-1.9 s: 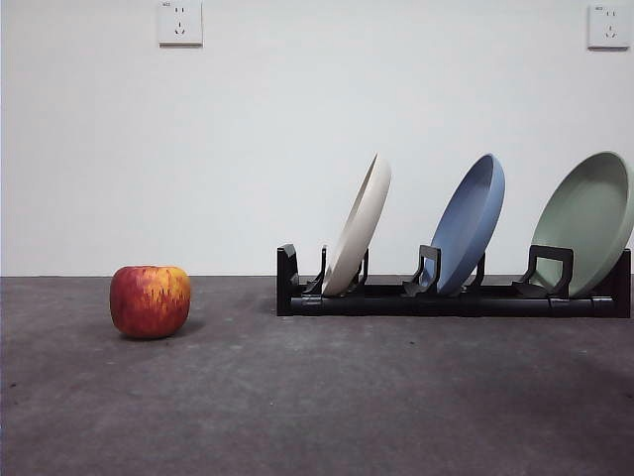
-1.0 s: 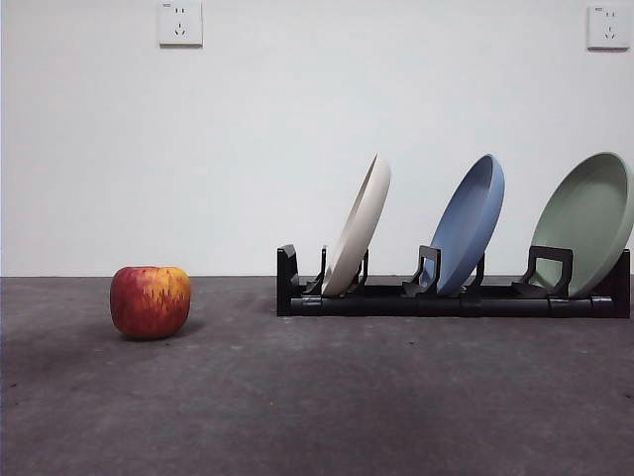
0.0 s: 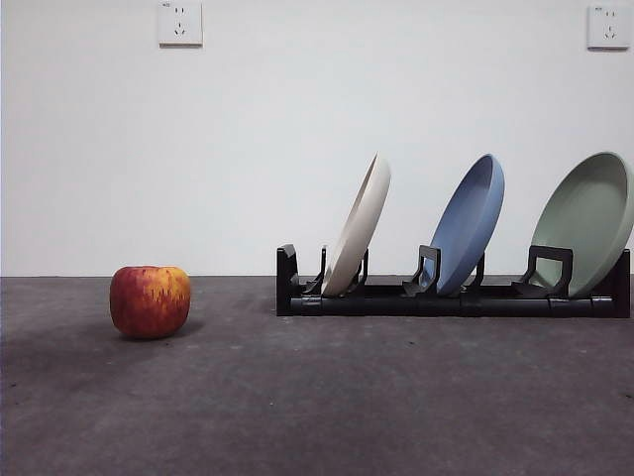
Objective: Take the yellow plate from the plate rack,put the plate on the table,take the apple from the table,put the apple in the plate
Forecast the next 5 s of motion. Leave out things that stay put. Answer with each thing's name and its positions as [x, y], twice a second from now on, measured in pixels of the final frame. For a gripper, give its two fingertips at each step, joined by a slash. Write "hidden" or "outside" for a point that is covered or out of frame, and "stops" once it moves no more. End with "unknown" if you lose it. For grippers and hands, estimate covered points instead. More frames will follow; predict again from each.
pale yellow plate: [357, 224] [357, 224] [357, 224] [357, 224] [357, 224] [357, 224] [357, 225] [353, 214] [328, 90] [283, 59] [317, 229]
left gripper: outside outside outside outside [335, 131]/[378, 85] [354, 184]/[391, 164] [371, 208]/[390, 204] [368, 186]/[375, 185] [337, 37]/[344, 37] [293, 1]/[297, 2] [312, 235]/[315, 245]

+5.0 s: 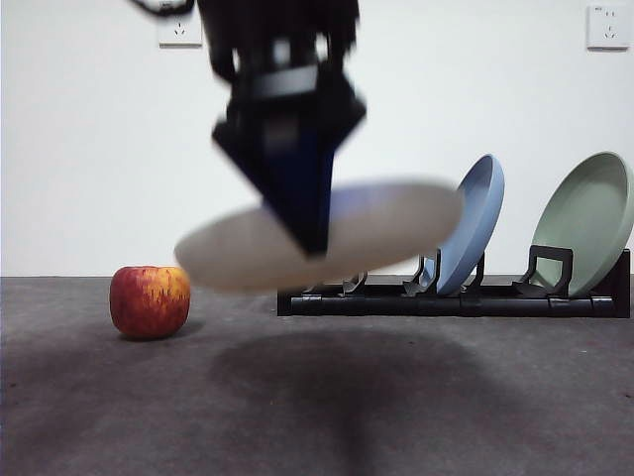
pale yellow plate: [319, 236] [310, 322] [308, 367] [308, 374] stops
left gripper: [313, 245]/[316, 256] [304, 344]/[306, 357] [287, 367]/[311, 444] [310, 302]/[350, 380] [301, 132]/[345, 147] outside outside outside outside outside outside
right gripper: outside outside outside outside outside outside outside outside [214, 51]/[279, 114] [127, 183]/[211, 215] [100, 266]/[192, 284]

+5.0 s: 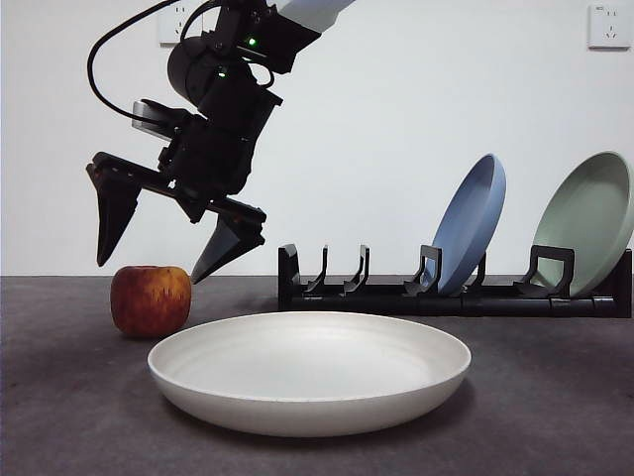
red apple: [150, 301] [148, 301] [154, 272] [217, 105] [301, 0] [317, 139] [309, 276] [308, 326] stops
right gripper: [100, 265]/[192, 283] [108, 300]/[185, 310] [116, 270]/[191, 278] [182, 99]/[256, 121] outside [280, 159]/[369, 185] [269, 269]/[358, 279] [266, 324]/[356, 330] [262, 302]/[361, 320] [306, 180]/[414, 232] [436, 0]/[537, 83]

